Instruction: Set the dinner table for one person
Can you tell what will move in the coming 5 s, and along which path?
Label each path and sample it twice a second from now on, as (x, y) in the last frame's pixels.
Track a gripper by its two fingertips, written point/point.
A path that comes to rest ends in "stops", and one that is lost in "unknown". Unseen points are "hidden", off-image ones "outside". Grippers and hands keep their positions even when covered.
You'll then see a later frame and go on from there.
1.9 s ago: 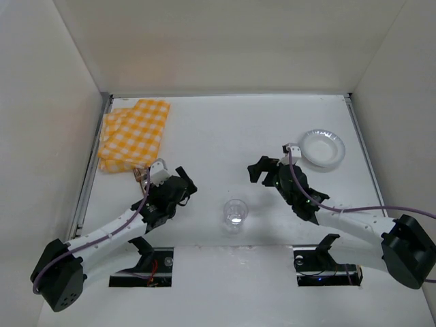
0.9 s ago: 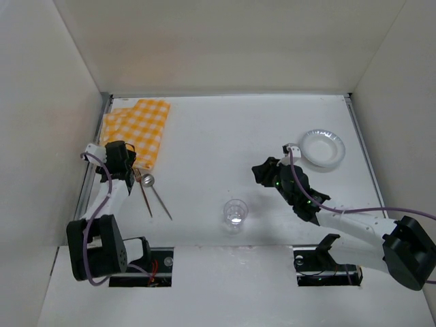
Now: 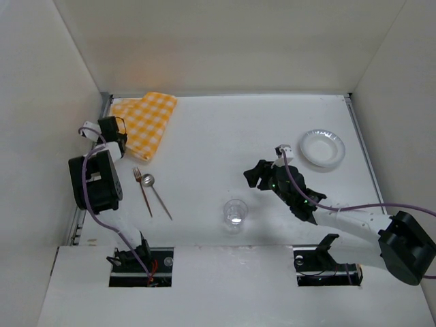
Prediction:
orange checkered cloth: (142, 125) (175, 116) (218, 126) (217, 131) (215, 134) (216, 134) (216, 135) (219, 140) (229, 141) (236, 140) (239, 143)
robot's left gripper: (120, 142)/(121, 140) (179, 122)/(181, 120) (217, 134)/(220, 132) (193, 152)/(205, 143) (173, 166)/(183, 157) (159, 163)/(167, 154) (159, 165)/(167, 155) (188, 168)/(194, 163) (189, 169)/(196, 165) (192, 168)/(195, 166) (187, 166)/(189, 165)
robot's right gripper: (244, 172)/(256, 172) (245, 171)/(256, 171) (250, 166)/(262, 166) (245, 161)/(247, 161) (203, 149)/(221, 144) (188, 150)/(205, 140) (197, 140)/(197, 140) (251, 116)/(251, 116) (279, 147)/(279, 147) (296, 137)/(297, 138) (298, 138)/(308, 151)

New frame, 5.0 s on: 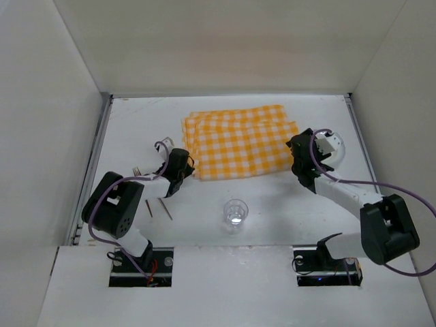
orange checkered cloth: (239, 143) (239, 143) (239, 142) (232, 137) (228, 134) stops
white plate: (323, 148) (323, 148) (323, 148) (323, 148) (323, 148) (323, 148) (323, 148) (323, 148) (323, 146) (313, 129) (258, 119)
robot's left gripper: (187, 166)/(188, 165) (190, 167)/(199, 162) (186, 161)/(188, 160) (182, 156)/(188, 152) (171, 147)/(180, 139) (188, 155)/(191, 154) (184, 166)/(191, 163) stops
robot's right gripper: (297, 138)/(308, 151) (293, 158)/(297, 162) (276, 168)/(281, 172) (265, 158)/(267, 159) (255, 148)/(265, 159) (270, 153)/(273, 156) (327, 149)/(332, 164) (328, 161)/(330, 175) (330, 160)/(330, 161) (337, 154)/(337, 154) (270, 128)/(270, 128)

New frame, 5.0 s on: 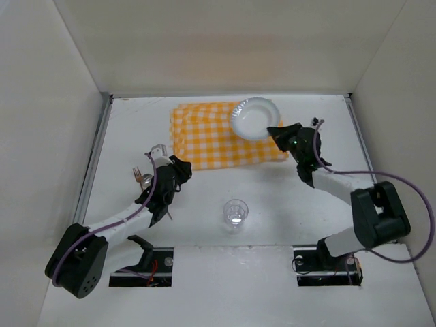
white plate: (255, 119) (232, 125) (226, 130) stops
clear drinking glass: (236, 213) (236, 213) (236, 213) (236, 213) (236, 213) (235, 211) (235, 195) (246, 150) (263, 115) (262, 110) (262, 115)
robot's left gripper: (184, 164)/(189, 162) (187, 169)/(189, 169) (192, 171)/(194, 171) (189, 172)/(192, 171) (192, 174)/(194, 174) (187, 167)/(189, 166) (181, 167)/(185, 165) (177, 167)/(184, 162) (178, 161)/(180, 160) (173, 158)/(179, 154) (160, 160)/(169, 154)
robot's right gripper: (269, 128)/(269, 128) (245, 133)/(245, 133) (238, 138)/(238, 138) (246, 131)/(251, 142) (237, 173)/(242, 173) (236, 201)/(248, 196) (242, 199)/(242, 199) (254, 140)/(255, 140) (275, 113)/(275, 113) (273, 109)/(273, 110) (272, 113)/(274, 114)

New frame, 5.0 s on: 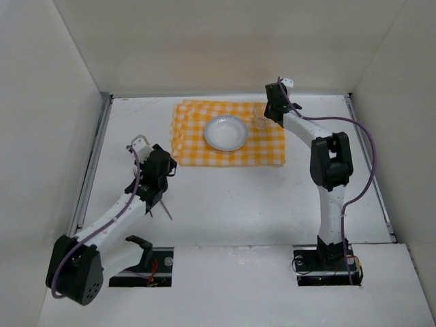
silver spoon: (157, 196) (157, 196) (157, 196) (162, 191) (188, 170) (227, 150) (255, 141) (255, 140) stops
robot's left gripper: (158, 162)/(167, 156) (143, 197)/(151, 190) (152, 202)/(160, 196) (159, 199)/(162, 197) (171, 181)/(173, 180) (234, 153)/(236, 152) (253, 145)/(256, 145) (254, 143)/(257, 143) (252, 142)/(254, 142) (250, 143)/(257, 142) (205, 155)/(216, 153)
robot's right gripper: (272, 113)/(274, 114) (269, 108)/(284, 113) (275, 133)/(277, 133) (264, 156)/(272, 157) (267, 165)/(280, 167) (293, 160)/(295, 161) (292, 161)/(295, 162) stops

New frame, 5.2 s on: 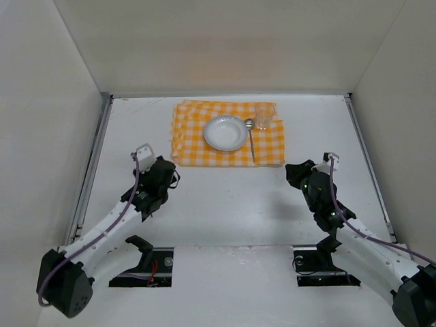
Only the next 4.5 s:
copper fork: (143, 191) (143, 191) (144, 191) (157, 171) (177, 143) (193, 133) (194, 137) stops
robot's left gripper: (154, 178)/(167, 172) (141, 202)/(149, 195) (144, 198)/(147, 195) (149, 193)/(151, 192) (185, 144)/(187, 143) (194, 136)/(196, 136) (193, 143)/(197, 142) (177, 139)/(193, 136) (161, 190)/(179, 181) (159, 202)/(182, 191)
robot's right gripper: (287, 164)/(289, 165) (285, 164)/(287, 165) (286, 163)/(288, 164) (285, 162)/(290, 165) (282, 163)/(289, 166) (281, 163)/(288, 166) (281, 163)/(288, 167) (280, 166)/(282, 167) (273, 169)/(282, 172) (275, 165)/(285, 170)

